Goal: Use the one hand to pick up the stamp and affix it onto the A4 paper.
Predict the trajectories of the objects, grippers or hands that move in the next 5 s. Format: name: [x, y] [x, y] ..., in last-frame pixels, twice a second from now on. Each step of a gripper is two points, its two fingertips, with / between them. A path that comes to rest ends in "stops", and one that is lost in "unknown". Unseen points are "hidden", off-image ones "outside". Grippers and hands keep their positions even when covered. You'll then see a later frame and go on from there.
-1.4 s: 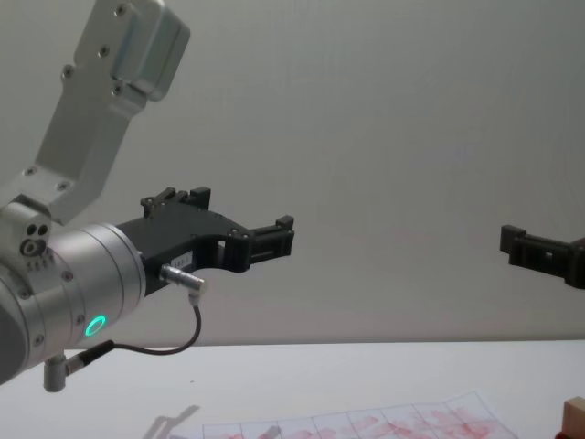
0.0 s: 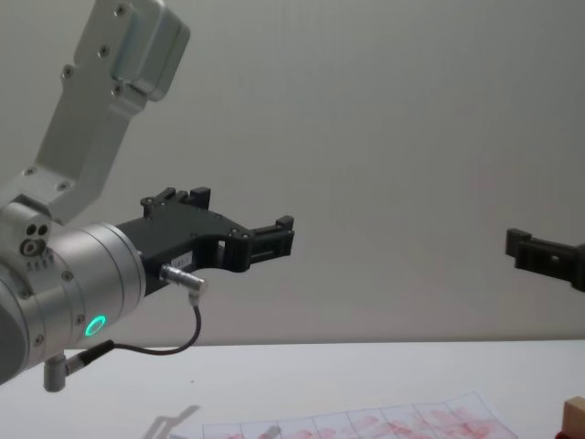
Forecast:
wooden stamp block: [580, 421] [580, 421] [580, 421] [580, 421] [580, 421] [578, 421] [570, 416] [554, 401] [528, 385] [468, 389] [454, 422]
right gripper: [515, 242]/[583, 217] [567, 283]/[583, 256] outside [581, 416]/[583, 387] [573, 428]/[583, 400] [575, 433]/[583, 411] [577, 423]/[582, 410] [558, 407]/[574, 394] [531, 389]/[555, 377] [475, 394]/[498, 379] [464, 426]/[487, 420]

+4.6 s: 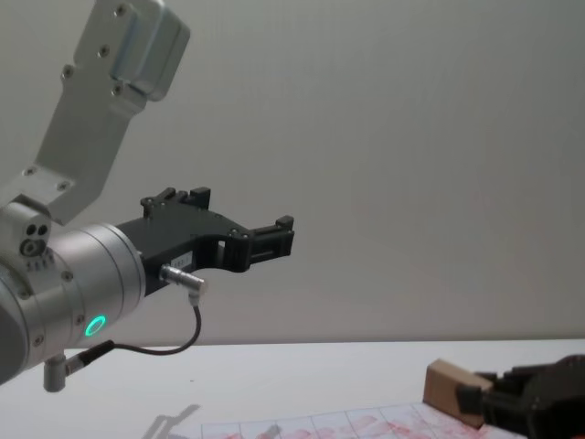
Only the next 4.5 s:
wooden stamp block: [457, 393] [453, 429] hidden hidden [446, 422] [464, 376] [538, 354] [582, 379] [582, 407] [582, 423]
gridded paper with red marks: [370, 427] [370, 427] [367, 428] [360, 428] stops
right gripper: [464, 399]/[487, 383] [464, 432]/[487, 430] [463, 437]/[486, 437] [458, 437]/[481, 437] [455, 433]/[476, 421] [472, 383]/[492, 367] [545, 359]/[568, 345] outside outside outside

